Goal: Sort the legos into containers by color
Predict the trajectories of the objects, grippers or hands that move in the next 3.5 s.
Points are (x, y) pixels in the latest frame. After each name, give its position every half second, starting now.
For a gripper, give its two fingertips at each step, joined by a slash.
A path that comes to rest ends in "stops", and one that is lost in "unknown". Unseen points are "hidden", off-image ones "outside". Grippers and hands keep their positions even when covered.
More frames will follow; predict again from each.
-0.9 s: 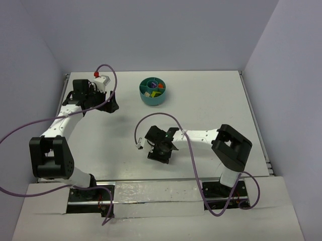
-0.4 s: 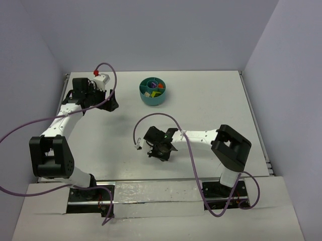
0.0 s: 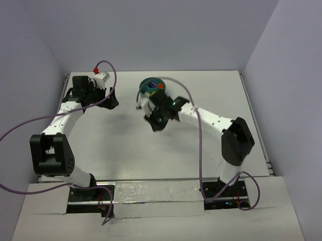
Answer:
robot's left gripper: (105, 99)/(118, 103) (107, 93)/(120, 96) (108, 91)/(121, 94) (108, 89)/(121, 92) (108, 90)/(121, 92) (108, 89)/(121, 92) (108, 86)/(121, 88) (102, 88)/(116, 90)
robot's right gripper: (154, 130)/(155, 128) (159, 78)/(161, 77) (164, 80)/(165, 80) (162, 80)/(163, 80) (160, 81)/(164, 80) (157, 83)/(164, 81) (154, 78)/(168, 75) (189, 82)/(206, 79)

